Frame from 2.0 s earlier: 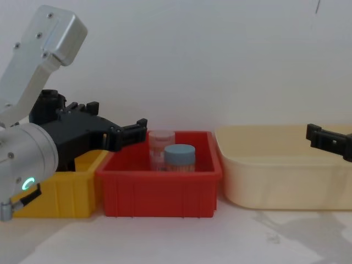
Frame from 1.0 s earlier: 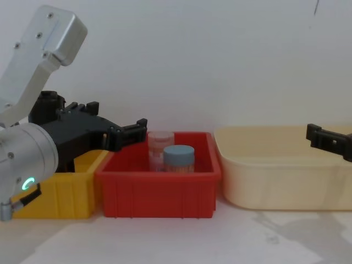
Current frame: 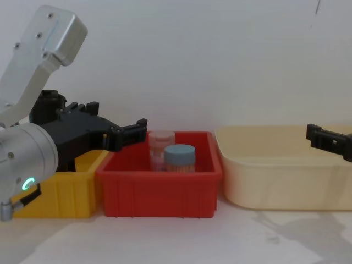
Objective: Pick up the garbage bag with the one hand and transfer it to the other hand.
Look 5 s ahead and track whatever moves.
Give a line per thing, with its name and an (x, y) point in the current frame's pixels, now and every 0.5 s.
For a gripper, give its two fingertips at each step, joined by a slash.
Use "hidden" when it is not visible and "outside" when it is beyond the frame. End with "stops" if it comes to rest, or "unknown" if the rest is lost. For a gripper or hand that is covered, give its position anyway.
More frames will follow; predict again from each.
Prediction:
black garbage bag roll: (48, 152) (48, 152) (48, 152) (48, 152) (48, 152) (48, 152) (48, 152) (48, 152) (51, 152) (56, 152) (59, 125)
robot's left gripper: (100, 107)/(146, 125) (99, 107)/(145, 126) (73, 117)/(120, 134) (31, 124)/(79, 137) (0, 120)/(49, 130) (6, 124)/(52, 132) (23, 132)/(66, 137) (39, 129)/(79, 136) (47, 126)/(82, 134) (55, 127)/(77, 132) (61, 102)/(79, 107)

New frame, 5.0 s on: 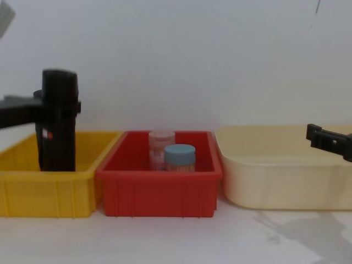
black garbage bag roll: (59, 125) (67, 53) (112, 42) (168, 51) (215, 59) (240, 65) (249, 68) (254, 68) (254, 69) (255, 68) (262, 72)
robot's left gripper: (61, 102)/(79, 107) (67, 30)/(86, 35) (111, 18)/(130, 20) (171, 32)/(188, 31) (223, 36)/(240, 34) (248, 43)/(265, 43) (257, 43)/(274, 42) (263, 43)/(279, 43) (263, 44)/(279, 43) (263, 44)/(279, 43) (258, 44)/(287, 43)
robot's right gripper: (309, 126)/outside (309, 126)/outside (303, 124)/outside (270, 120)/(313, 115) (241, 104)/(282, 98) (229, 90)/(270, 76) (218, 96)/(257, 80) (212, 94)/(251, 89) (220, 84)/(247, 91) (223, 82)/(243, 90) (228, 79)/(248, 87)

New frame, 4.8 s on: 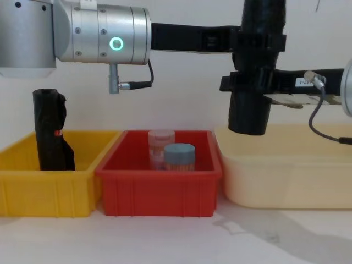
black garbage bag roll: (256, 68) (271, 79) (286, 83) (285, 123) (289, 151) (284, 150) stops
robot's left gripper: (261, 44)/(285, 43) (248, 43)/(282, 42) (212, 35)/(247, 38) (160, 27)/(196, 31) (132, 24)/(169, 29) (124, 23)/(161, 29) (121, 23)/(159, 29) (103, 46)/(141, 52) (89, 60)/(126, 67) (84, 65)/(122, 72) (83, 66)/(121, 73)
robot's right gripper: (224, 80)/(244, 88) (240, 79)/(261, 86) (259, 80)/(280, 86) (272, 79)/(297, 86) (269, 78)/(309, 88) (268, 75)/(308, 85) (238, 59)/(280, 65) (192, 55)/(237, 55) (172, 65)/(218, 63) (173, 91)/(218, 87) (164, 115)/(209, 108)

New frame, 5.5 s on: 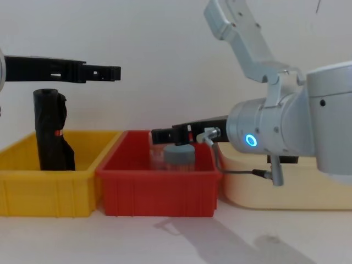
toothpick jar with blue lid: (179, 171) (179, 171) (179, 171) (179, 171) (180, 171) (182, 171) (183, 168) (181, 157) (197, 129) (237, 103) (279, 90)
robot's right gripper: (154, 131)/(198, 121) (146, 144)/(189, 131) (144, 139)/(187, 125) (154, 145)/(195, 129) (161, 153)/(201, 136) (166, 160)/(205, 143) (169, 158)/(196, 147) (164, 148)/(190, 140) (179, 113)/(207, 108) (230, 83)/(258, 80) (267, 75)/(297, 72)

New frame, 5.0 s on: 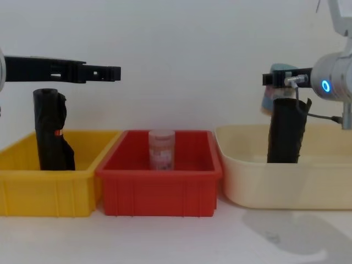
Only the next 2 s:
toothpick jar with blue lid: (279, 90) (273, 155) (251, 156) stops
robot's right gripper: (267, 75)/(297, 72) (275, 82)/(313, 79) (266, 57)/(311, 57) (243, 47)/(288, 48) (216, 65)/(263, 66)

